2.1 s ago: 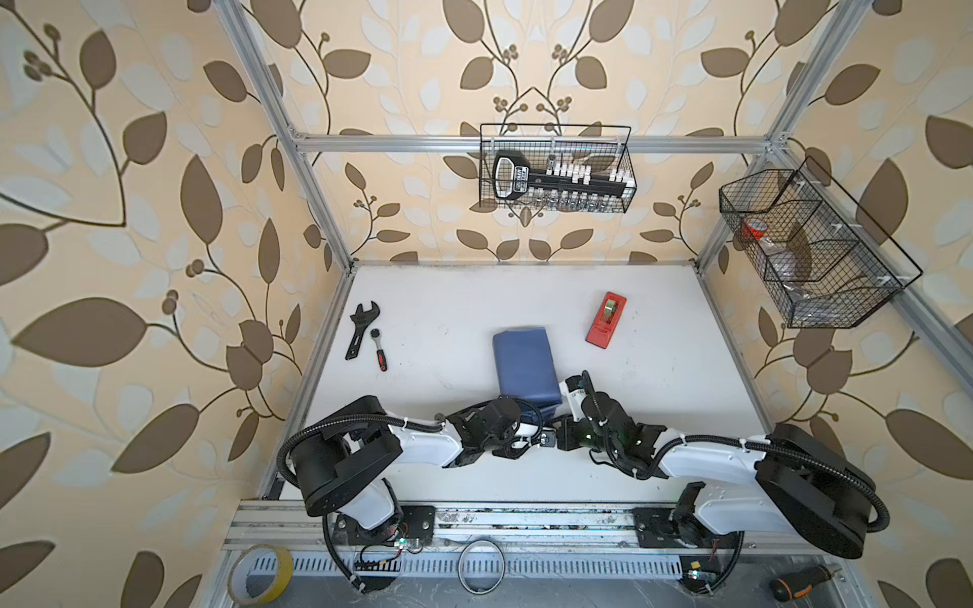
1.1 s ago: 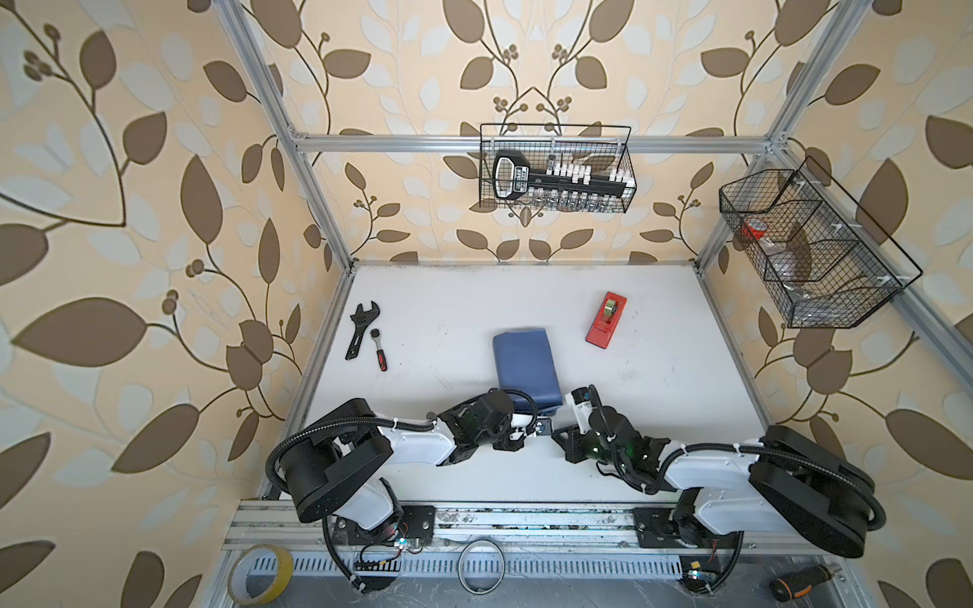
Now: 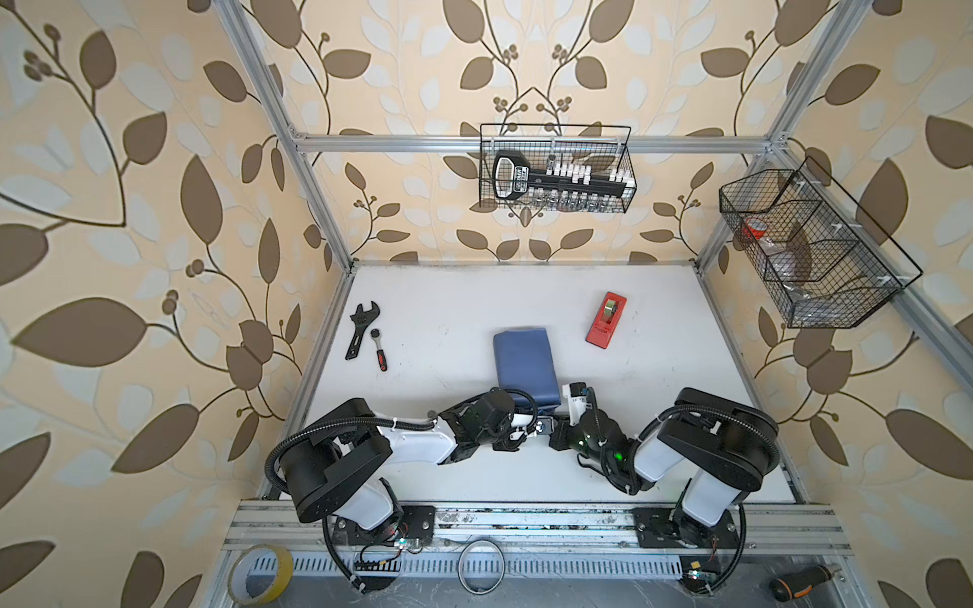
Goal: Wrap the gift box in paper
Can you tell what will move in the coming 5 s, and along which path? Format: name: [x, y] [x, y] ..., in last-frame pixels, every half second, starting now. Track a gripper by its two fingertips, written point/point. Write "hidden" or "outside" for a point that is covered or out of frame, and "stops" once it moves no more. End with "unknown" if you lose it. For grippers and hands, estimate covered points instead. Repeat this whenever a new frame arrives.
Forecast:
right gripper: [546, 421]/[547, 430] [548, 419]/[550, 428] [552, 405]/[555, 414] [544, 378]/[551, 393] [541, 377]/[548, 392] [540, 377]/[547, 392] [540, 377]/[547, 392] [540, 377]/[547, 392] [544, 380]/[552, 394] [561, 408]/[565, 416] [547, 418]/[554, 426]

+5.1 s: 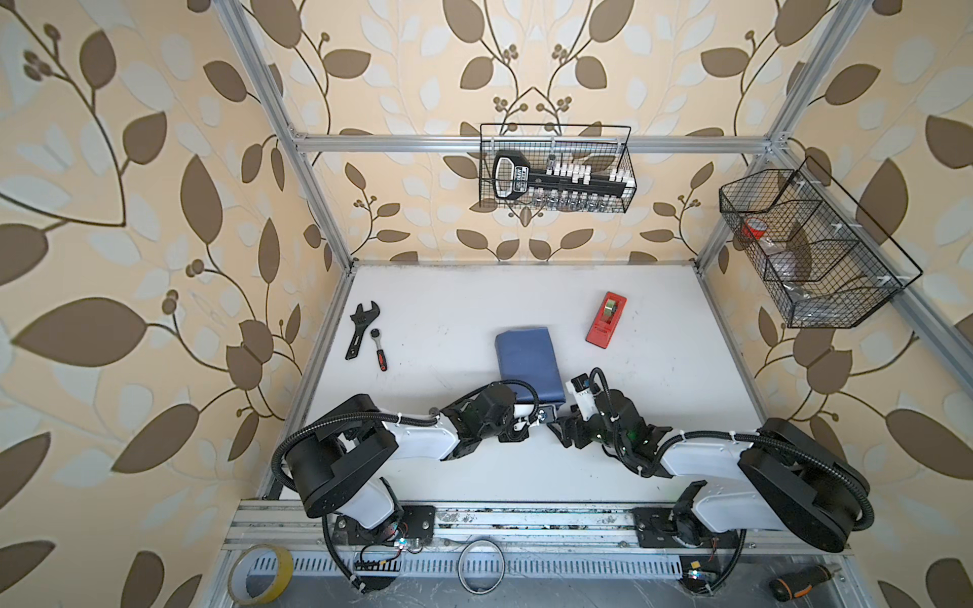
left gripper: [535, 403]/[540, 410] [535, 403]/[540, 410] [534, 401]/[538, 409] [534, 401]/[538, 409] [532, 399]/[537, 407] [522, 394]/[528, 405] [514, 389]/[521, 404] [514, 381]/[521, 397] [513, 375]/[521, 391] stops
right gripper: [544, 420]/[552, 427] [541, 416]/[549, 427] [543, 410]/[550, 424] [543, 409]/[552, 422] [543, 407]/[552, 419] [543, 405]/[551, 417] [543, 404]/[550, 415] [543, 404]/[550, 415] [543, 403]/[550, 414] [545, 398]/[553, 409] [544, 382]/[553, 394]

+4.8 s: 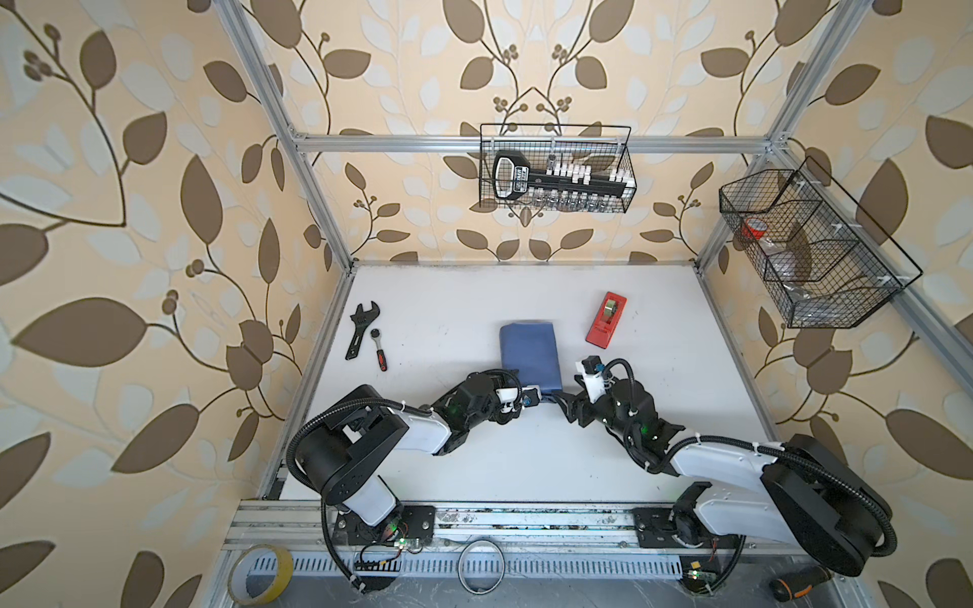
right gripper: [549, 394]/[558, 403] [537, 365]/[546, 380] [545, 369]/[553, 384] [550, 367]/[559, 383] [561, 353]/[571, 373] [591, 323]/[595, 340] [605, 312]/[603, 325] stops

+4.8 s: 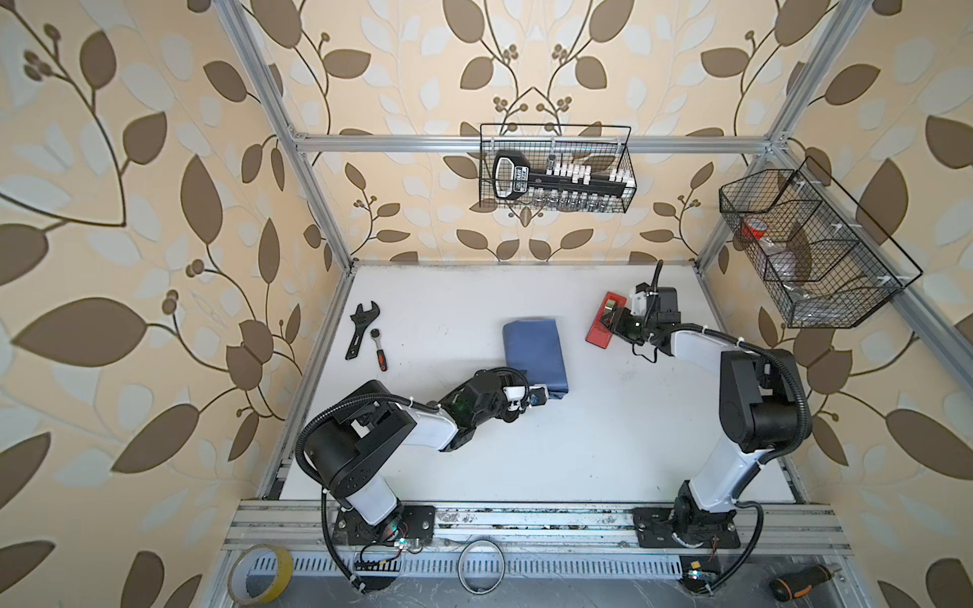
right gripper: [608, 312]/[601, 322] [607, 312]/[599, 321] [605, 313]/[599, 318] [602, 315]/[599, 318] [599, 315]/[598, 318] [597, 322]/[596, 325] [596, 329]/[595, 332] [594, 336]/[594, 339] [594, 345]/[594, 348] [582, 364]/[582, 368] [559, 391]/[559, 396]

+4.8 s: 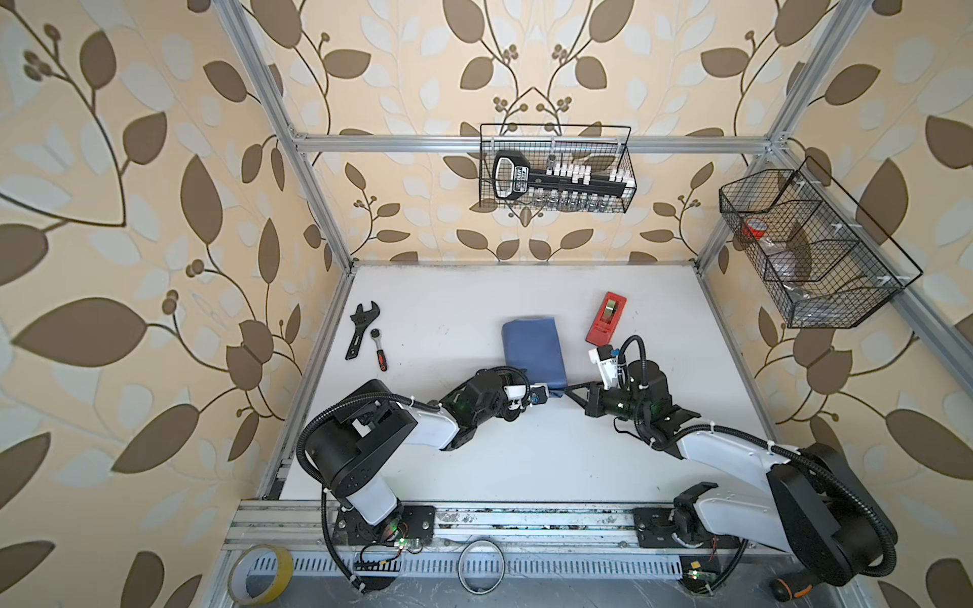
right gripper: [564, 388]/[564, 392] [551, 397]/[551, 401] [538, 406]/[538, 409] [535, 400]/[535, 404] [537, 394]/[537, 398] [537, 391]/[537, 395] stops

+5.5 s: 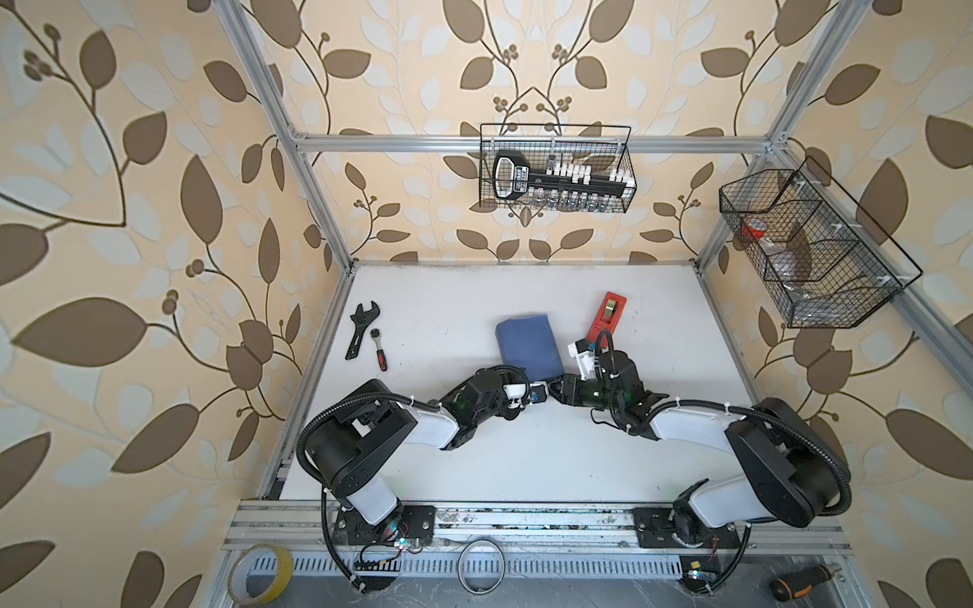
right gripper: [544, 382]/[546, 389] [544, 394]/[546, 400] [546, 395]/[547, 401] [537, 402]/[538, 407] [538, 399]/[540, 404] [540, 397]/[541, 401] [537, 389]/[538, 395] [541, 383]/[543, 389] [550, 378]/[552, 383] [558, 386]/[559, 391] [556, 389]/[558, 394]

